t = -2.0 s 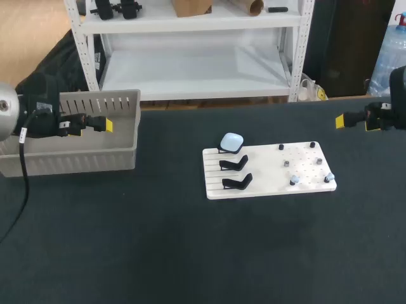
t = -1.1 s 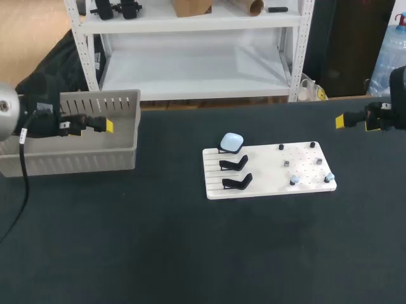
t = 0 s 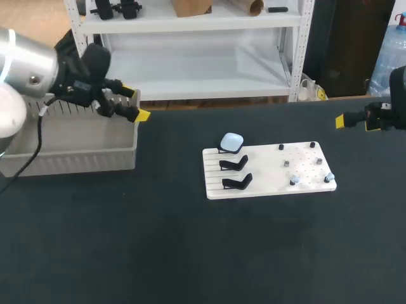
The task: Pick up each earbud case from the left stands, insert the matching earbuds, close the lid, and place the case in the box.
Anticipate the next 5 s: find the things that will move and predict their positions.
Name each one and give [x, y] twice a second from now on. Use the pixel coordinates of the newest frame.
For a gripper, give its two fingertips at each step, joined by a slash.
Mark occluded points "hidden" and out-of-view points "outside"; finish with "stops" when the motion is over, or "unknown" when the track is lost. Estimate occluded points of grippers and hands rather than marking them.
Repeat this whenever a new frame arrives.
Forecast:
robot's left gripper: [134, 95]/[147, 115] [166, 100]/[172, 123] [185, 112]/[188, 134] [196, 119]/[199, 139] [207, 130]/[209, 142] [217, 133]/[218, 145] [225, 136]/[225, 147] [228, 137]/[228, 148] [229, 138]/[230, 148] [230, 139]/[232, 149] [231, 141]/[232, 148]

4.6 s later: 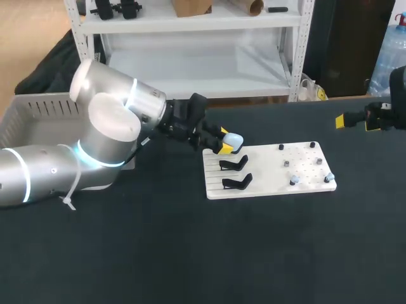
light blue earbud case: [232, 143] [230, 137] [229, 131] [224, 121] [224, 117] [226, 116] [228, 116] [232, 119] [235, 122] [238, 125] [238, 127]
robot's left gripper: [230, 139]/[232, 149] [231, 142]/[232, 147] [229, 130]/[229, 136] [226, 114]/[226, 121] [223, 117]/[223, 124] [223, 117]/[223, 124] [229, 115]/[230, 122] [235, 118]/[235, 125] [237, 120]/[237, 127] [239, 124]/[239, 131] [239, 126]/[239, 133]
robot's right gripper: [339, 124]/[367, 127] [339, 124]/[367, 127] [339, 124]/[367, 127] [339, 124]/[367, 127] [339, 124]/[367, 127] [339, 124]/[367, 127] [339, 124]/[367, 127] [318, 135]/[345, 133] [290, 139]/[315, 131] [272, 141]/[298, 132] [258, 140]/[285, 132]

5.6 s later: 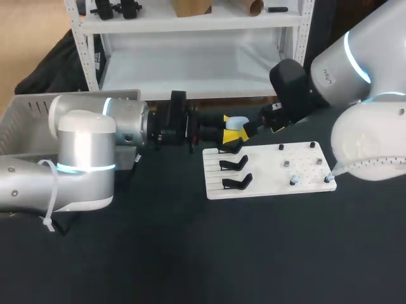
robot's right gripper: [245, 137]/[273, 129] [241, 134]/[269, 127] [242, 131]/[270, 125] [243, 130]/[271, 125] [244, 119]/[272, 113] [280, 124]/[309, 111] [307, 152]/[341, 138] [319, 167]/[340, 158] [326, 178]/[344, 171] [327, 182]/[344, 175] [327, 181]/[342, 175]

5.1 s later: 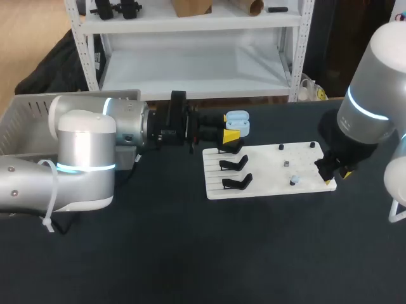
robot's right gripper: [327, 181]/[342, 175] [328, 181]/[340, 176] [328, 182]/[338, 178] [330, 181]/[336, 179] [331, 175]/[337, 173] [326, 162]/[332, 159] [291, 143]/[297, 139] [272, 137]/[279, 133] [267, 133]/[274, 129] [260, 131]/[268, 130] [259, 129]/[267, 128]

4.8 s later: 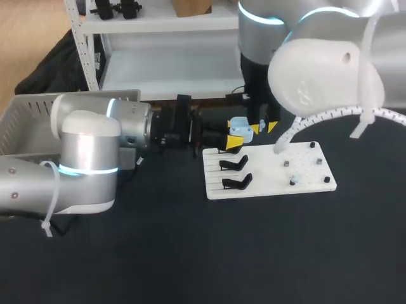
light blue earbud: [262, 125] [261, 125] [253, 122] [251, 122] [247, 120] [245, 121] [245, 123] [247, 124] stops
robot's right gripper: [260, 130]/[268, 129] [259, 129]/[266, 128] [251, 125]/[259, 126] [250, 125]/[258, 126] [246, 122]/[254, 124] [244, 123]/[252, 124] [244, 126]/[252, 127] [246, 127]/[253, 128] stops

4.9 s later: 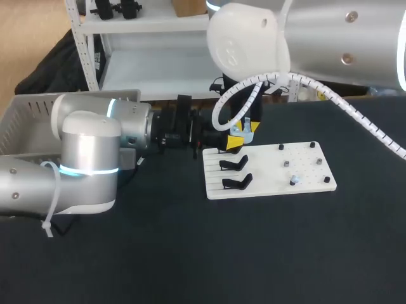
robot's right gripper: [246, 129]/[254, 130] [239, 122]/[253, 125] [260, 116]/[275, 119] [298, 145]/[312, 147] [302, 164]/[317, 166] [293, 176]/[311, 178] [288, 181]/[304, 183] [291, 179]/[303, 181] [291, 181]/[303, 182] [292, 181]/[300, 182] [293, 180]/[299, 181]

